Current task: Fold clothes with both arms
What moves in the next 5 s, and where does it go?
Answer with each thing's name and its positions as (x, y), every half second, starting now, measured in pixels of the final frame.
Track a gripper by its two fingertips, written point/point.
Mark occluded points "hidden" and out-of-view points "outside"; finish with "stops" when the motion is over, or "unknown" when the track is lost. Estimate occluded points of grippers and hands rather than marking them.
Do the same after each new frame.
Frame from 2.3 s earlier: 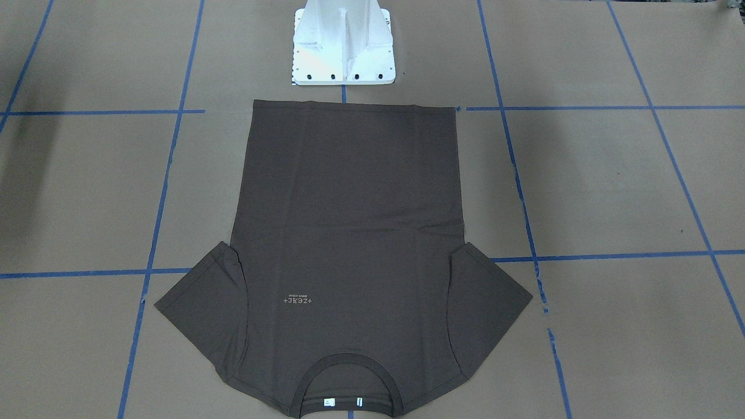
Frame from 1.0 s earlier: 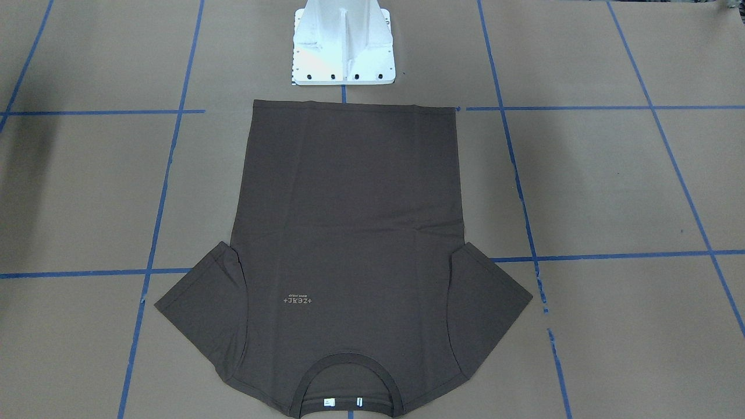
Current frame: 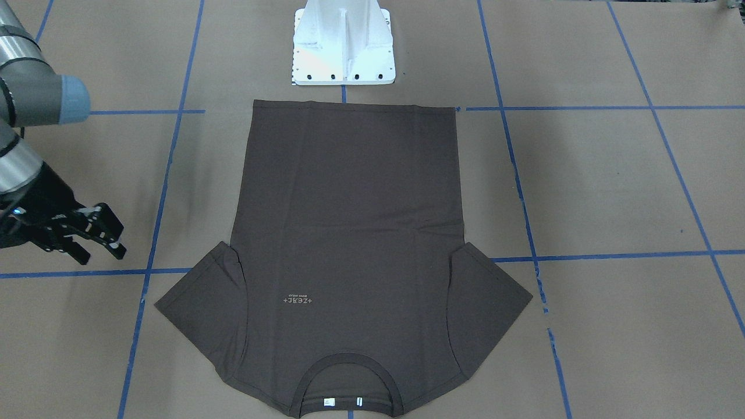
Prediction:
robot's right gripper: (122, 255)/(86, 260) (166, 280)/(140, 283) (170, 299)/(146, 301) (170, 304)/(147, 305) (172, 303)/(150, 304) (173, 303)/(152, 304) (169, 305)/(163, 306) (184, 308)/(182, 309) (234, 295)/(233, 295) (275, 291)/(274, 291) (300, 300)/(279, 299)

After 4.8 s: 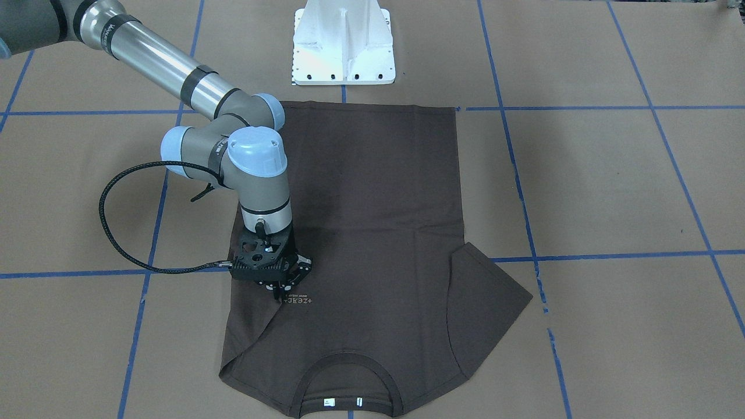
robot's left gripper: outside outside outside outside/(713, 245) (652, 307)/(615, 303) (578, 305)/(549, 306) (559, 302)/(528, 300) (553, 304)/(522, 303) (540, 299)/(510, 298) (537, 298)/(508, 296) (532, 298)/(510, 297)
robot's right gripper: (286, 298)/(282, 298) (314, 300)/(267, 299) (223, 310)/(164, 316) (49, 299)/outside (6, 294)/outside (2, 292)/outside stops

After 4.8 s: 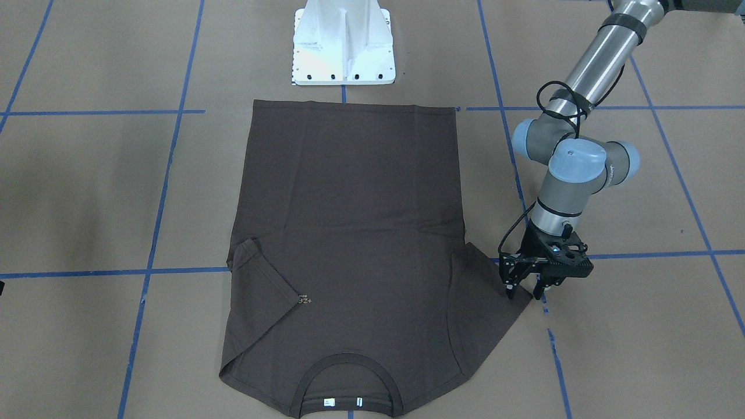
robot's left gripper: (535, 297)/(508, 296) (519, 298)/(517, 297) (495, 284)/(494, 284) (446, 283)/(445, 283) (441, 286)/(425, 289) (447, 254)/(403, 255) (442, 195)/(400, 188) (444, 142)/(407, 137) (457, 124)/(429, 123) (461, 119)/(437, 118) (457, 115)/(437, 115)
robot's right gripper: (0, 290)/outside (0, 290)/outside outside outside (1, 285)/outside (31, 253)/outside (175, 182)/(128, 183) (236, 103)/(199, 102) (251, 81)/(218, 82) stops

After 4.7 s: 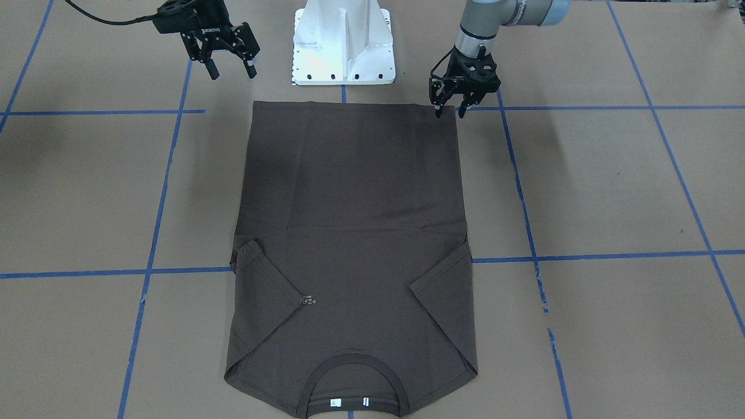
robot's left gripper: (459, 117)/(437, 117) (459, 115)/(438, 115) (459, 113)/(440, 113) (458, 112)/(439, 111) (456, 111)/(439, 111) (449, 111)/(445, 111) (443, 105)/(443, 105) stops
robot's right gripper: (253, 79)/(219, 80) (253, 79)/(219, 80) (253, 79)/(219, 81) (253, 80)/(218, 81) (252, 80)/(218, 81) (252, 80)/(217, 81) (252, 84)/(218, 85) (256, 100)/(229, 98) (267, 104)/(244, 101) (266, 106)/(246, 104) (268, 106)/(249, 104)

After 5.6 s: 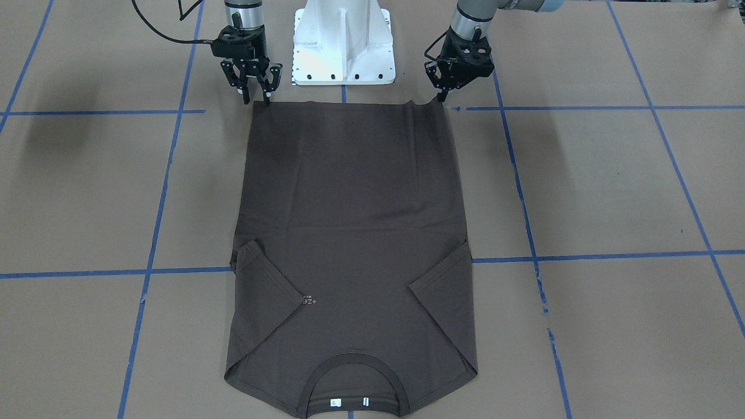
dark brown T-shirt: (353, 260) (353, 260) (353, 260) (353, 260) (353, 260) (353, 260) (353, 246) (354, 184) (355, 164) (360, 187) (365, 214)
robot's left gripper: (440, 101)/(439, 101) (439, 100)/(438, 100) (438, 100)/(438, 100) (438, 100)/(438, 100) (438, 100)/(438, 100) (438, 100)/(438, 100) (432, 79)/(432, 79) outside (446, 15)/(445, 15) (473, 70)/(472, 70) (483, 142)/(482, 142)
robot's right gripper: (268, 107)/(250, 105) (263, 108)/(257, 107) (259, 108)/(259, 108) (268, 109)/(248, 107) (268, 111)/(249, 109) (263, 110)/(262, 110) (261, 99)/(260, 99) (240, 31)/(238, 31) (244, 46)/(243, 45) (232, 90)/(231, 90) (246, 168)/(245, 168)

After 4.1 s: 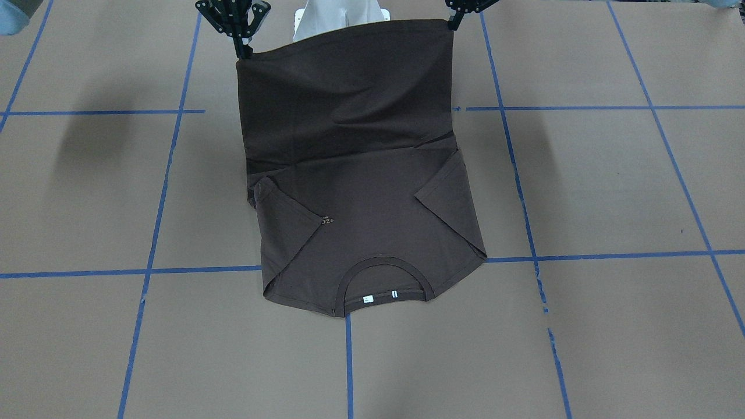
dark brown T-shirt: (356, 168) (361, 195) (367, 221) (368, 228) stops
robot's left gripper: (452, 30)/(452, 30) (477, 88)/(476, 88) (486, 164)/(485, 164) (497, 231)/(497, 231) (500, 252)/(499, 252) (503, 252)/(483, 251) (512, 218)/(469, 212) (490, 174)/(462, 171) (467, 162)/(450, 160) (461, 157)/(444, 155) (453, 154)/(446, 153)
robot's right gripper: (245, 59)/(244, 58) (230, 104)/(229, 104) (251, 195)/(249, 195) (256, 260)/(254, 260) (251, 275)/(249, 274) (259, 276)/(244, 272) (257, 270)/(210, 265) (250, 264)/(202, 261) stops

